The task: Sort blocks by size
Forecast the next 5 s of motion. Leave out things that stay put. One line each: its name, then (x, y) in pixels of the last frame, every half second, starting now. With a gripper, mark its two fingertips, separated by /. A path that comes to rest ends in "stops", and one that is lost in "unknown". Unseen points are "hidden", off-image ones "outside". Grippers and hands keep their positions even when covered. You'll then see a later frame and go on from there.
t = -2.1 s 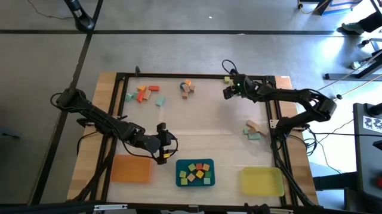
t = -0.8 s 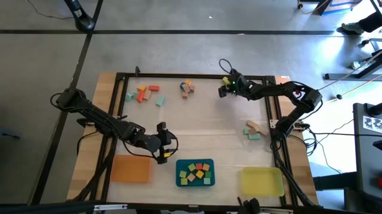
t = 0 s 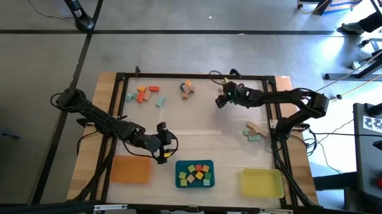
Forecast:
natural wood cube: (221, 90) (222, 90) (221, 90) (215, 98) (210, 122) (208, 150) (207, 165) (204, 180) (196, 180) stops
robot's right gripper: (219, 96)/(227, 90) (218, 91)/(227, 86) (217, 92)/(224, 89) (215, 95)/(219, 92) (206, 125)/(208, 120) (212, 157)/(211, 151) (209, 172)/(207, 166) (207, 174)/(205, 165) (204, 144)/(205, 134) (217, 98)/(224, 92) (222, 86)/(230, 83)

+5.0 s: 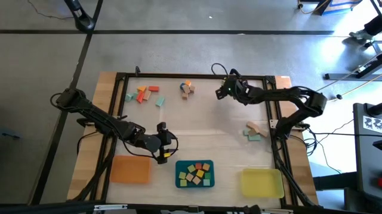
lime green cube: (226, 81) hidden hidden hidden hidden hidden (221, 103) hidden (218, 107) (215, 122) (210, 148)
robot's right gripper: (222, 86)/(230, 83) (220, 82)/(228, 79) (220, 81)/(227, 79) (219, 84)/(227, 81) (217, 94)/(223, 90) (216, 109)/(221, 102) (220, 105)/(225, 98) (220, 108)/(225, 101) (220, 107)/(222, 103) (211, 121)/(213, 117) (207, 153)/(206, 148)

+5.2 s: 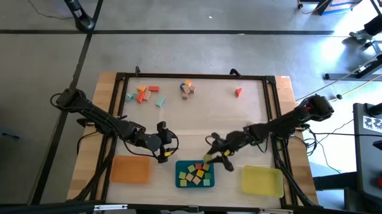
lime green cube: (208, 158) (205, 169) (202, 176) stops
natural wood cube: (185, 96) (185, 96) (185, 96) (185, 96) (185, 96) hidden hidden hidden (187, 111) (186, 146) (189, 164)
robot's left gripper: (178, 138)/(178, 148) (178, 138)/(178, 148) (178, 135)/(179, 144) (181, 115)/(185, 123) (180, 96)/(186, 101) (183, 93)/(189, 96) (182, 92)/(187, 96) (183, 95)/(186, 97) (187, 110)/(189, 114) (186, 144)/(186, 149) (189, 163)/(188, 168)
robot's right gripper: (207, 163)/(205, 157) (203, 170)/(201, 164) (202, 170)/(199, 159) (196, 140)/(199, 130) (199, 135)/(203, 125) (199, 135)/(203, 125) (199, 135)/(203, 125) (200, 135)/(204, 126) (202, 137)/(206, 127) stops

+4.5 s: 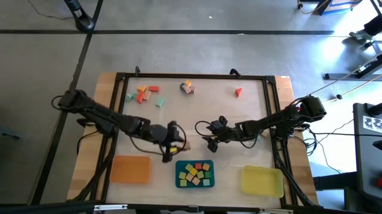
natural wood cube: (186, 146) (189, 164) (185, 167) (181, 169) stops
robot's left gripper: (186, 144)/(186, 149) (189, 163)/(188, 168) (190, 159)/(188, 168) (188, 121)/(190, 130) (181, 95)/(186, 102) (180, 83)/(186, 88) (183, 76)/(188, 81) (179, 85)/(184, 91) (183, 98)/(183, 106) (183, 98)/(182, 106) (184, 102)/(184, 105)

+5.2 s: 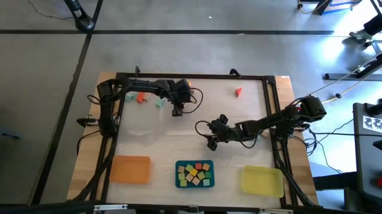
natural wood triangular block: hidden (169, 133) hidden hidden hidden hidden (137, 162) stops
robot's left gripper: (183, 104)/(183, 107) (176, 119)/(176, 123) (154, 152)/(153, 156) (140, 164)/(141, 168) (137, 160)/(139, 166) (148, 151)/(148, 159) (156, 125)/(159, 133) (159, 121)/(162, 128) stops
robot's right gripper: (203, 135)/(207, 125) (202, 135)/(207, 126) (202, 135)/(207, 126) (202, 136)/(206, 127) (202, 136)/(206, 127) (199, 128)/(204, 119) (197, 105)/(202, 97) (193, 92)/(197, 85) (191, 91)/(196, 84) (191, 94)/(195, 87) (193, 94)/(194, 90)

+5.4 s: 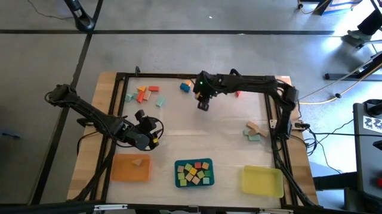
robot's left gripper: (159, 121)/(163, 128) (159, 121)/(163, 128) (159, 121)/(163, 128) (159, 121)/(163, 128) (159, 121)/(163, 128) (159, 121)/(163, 128) (165, 117)/(169, 123) (174, 96)/(179, 101) (178, 82)/(183, 86) (178, 80)/(183, 84) (174, 90)/(178, 95)
robot's right gripper: (198, 100)/(199, 95) (197, 127)/(197, 122) (201, 159)/(199, 153) (204, 172)/(202, 166) (204, 174)/(201, 164) (201, 147)/(202, 135) (204, 117)/(207, 108) (209, 125)/(214, 116) stops

